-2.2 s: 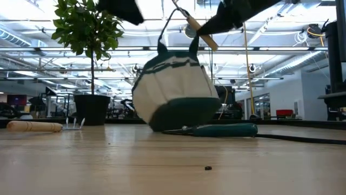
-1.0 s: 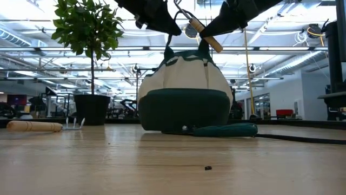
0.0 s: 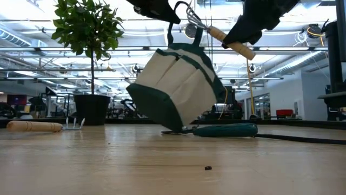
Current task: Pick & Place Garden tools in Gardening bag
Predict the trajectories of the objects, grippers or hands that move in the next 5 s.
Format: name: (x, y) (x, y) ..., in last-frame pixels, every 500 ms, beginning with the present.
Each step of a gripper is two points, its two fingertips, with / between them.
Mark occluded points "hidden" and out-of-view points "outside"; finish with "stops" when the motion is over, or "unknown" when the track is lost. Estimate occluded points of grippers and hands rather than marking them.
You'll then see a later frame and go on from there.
green and beige gardening bag: (177, 84) (173, 85) (174, 85) (171, 83) (176, 83) (173, 85) (170, 86) (167, 86) (167, 82) (168, 79) (178, 81)
wooden-handled hand rake: (220, 35) (233, 17) (233, 28) hidden hidden hidden hidden hidden hidden hidden hidden
robot's left gripper: (179, 20)/(180, 20) (178, 21)/(178, 21) (177, 22)/(177, 22) (179, 16)/(179, 16) (178, 17)/(178, 17) (176, 20)/(176, 20) (173, 25)/(173, 25) (172, 24)/(173, 24) (176, 16)/(177, 16) (178, 12)/(178, 12) (177, 15)/(177, 15)
robot's right gripper: (227, 45)/(226, 47) (242, 25)/(240, 28) (230, 35)/(232, 36) (194, 56)/(195, 58) (195, 64)/(195, 70) (198, 57)/(198, 70) (210, 46)/(209, 63) (221, 74)/(226, 87) (209, 82)/(215, 96) (199, 75)/(201, 84) (200, 79)/(200, 80)

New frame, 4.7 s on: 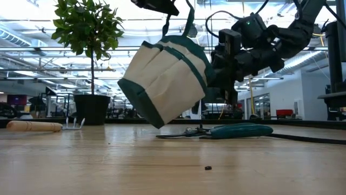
green and beige gardening bag: (168, 77) (184, 83) (195, 87) (198, 89) (199, 91) (200, 93) stops
wooden-handled three-prong cultivator: (45, 126) (45, 126) (45, 126) (45, 126) (45, 126) (45, 126) (45, 126) (45, 126) (45, 127) (46, 127) (82, 88)
robot's left gripper: (177, 12)/(178, 12) (174, 19)/(176, 19) (174, 27)/(175, 27) (169, 44)/(170, 45) (166, 45)/(167, 47) (137, 63)/(136, 67) (103, 83)/(108, 81) (54, 117)/(66, 121) (51, 118)/(61, 122) (47, 133)/(52, 135) (81, 115)/(83, 116)
robot's right gripper: (200, 81)/(201, 82) (201, 70)/(201, 70) (218, 64)/(218, 64) (221, 70)/(221, 70) (218, 63)/(218, 65) (218, 60)/(217, 66) (223, 31)/(221, 41) (226, 26)/(222, 36) (228, 22)/(223, 33) (228, 22)/(224, 33) (242, 58)/(238, 65)

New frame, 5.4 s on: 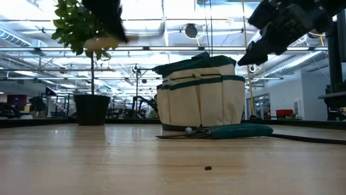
wooden-handled three-prong cultivator: (123, 40) (175, 13) hidden hidden hidden hidden hidden hidden hidden hidden hidden
robot's left gripper: (128, 47)/(128, 46) (180, 9)/(177, 8) (202, 58)/(200, 59) (189, 72)/(186, 75) (192, 60)/(184, 69) (184, 50)/(181, 58) (167, 64)/(165, 65) (173, 68)/(173, 68) (183, 72)/(183, 72) (179, 66)/(179, 66) (186, 72)/(185, 72)
robot's right gripper: (245, 56)/(240, 61) (243, 57)/(239, 60) (243, 58)/(240, 62) (243, 57)/(240, 61) (243, 57)/(240, 61) (243, 57)/(240, 61) (243, 57)/(240, 61) (243, 57)/(240, 61) (242, 56)/(239, 59) (240, 54)/(238, 58) (239, 52)/(236, 56)

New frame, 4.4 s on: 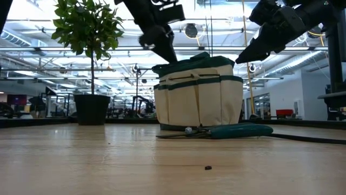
green-handled pruning shears: (218, 132) (218, 132) (218, 132) (218, 132) (218, 132) (218, 132) (223, 119) hidden hidden (192, 38) (198, 56)
robot's left gripper: (177, 66)/(177, 66) (185, 72)/(185, 72) (168, 38)/(168, 38) (132, 25)/(132, 25) (127, 48)/(127, 48) (127, 49)/(127, 49) (127, 49)/(127, 49) (127, 49)/(127, 49) (127, 49)/(127, 49) (127, 50)/(127, 49) (124, 54)/(124, 54)
robot's right gripper: (241, 55)/(238, 59) (239, 52)/(236, 56) (238, 53)/(236, 57) (234, 50)/(230, 55) (258, 86)/(243, 89) (261, 134)/(247, 132) (257, 136)/(254, 135) (229, 5)/(226, 8) (196, 3)/(196, 5) (200, 49)/(200, 50) (215, 63)/(216, 64)

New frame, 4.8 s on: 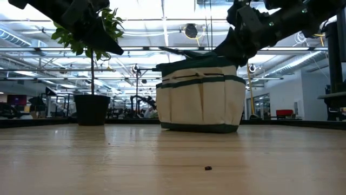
robot's left gripper: (125, 53)/(125, 52) (125, 53)/(125, 52) (125, 53)/(125, 52) (125, 52)/(125, 51) (129, 45)/(129, 45) (129, 45)/(129, 45) (149, 31)/(149, 31) (177, 59)/(177, 59) (177, 63)/(176, 64) (177, 66)/(173, 75) (181, 69)/(179, 74)
robot's right gripper: (208, 60)/(209, 61) (221, 69)/(221, 71) (219, 70)/(219, 73) (209, 35)/(210, 40) (203, 72)/(203, 74) (210, 85)/(211, 86) (208, 80)/(210, 81) (206, 77)/(208, 78) (206, 77)/(208, 78) (205, 75)/(206, 77) (203, 72)/(205, 74)

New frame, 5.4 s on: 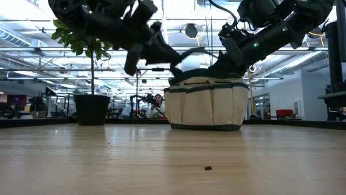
green and beige gardening bag: (206, 96) (202, 92) (198, 94) stops
robot's left gripper: (183, 60)/(182, 60) (177, 32)/(177, 32) (169, 47)/(169, 48) (162, 39)/(162, 40) (160, 49)/(160, 52) (143, 27)/(145, 28) (97, 15)/(97, 15) (81, 29)/(81, 29) (85, 24)/(85, 23) (90, 35)/(90, 35) (92, 43)/(92, 42)
robot's right gripper: (209, 81)/(211, 82) (208, 78)/(209, 82) (212, 55)/(212, 58) (222, 73)/(225, 76) (217, 65)/(220, 68) (219, 47)/(220, 51) (241, 26)/(240, 27) (252, 37)/(252, 37) (266, 34)/(266, 34) (273, 27)/(273, 27) (270, 35)/(270, 35)

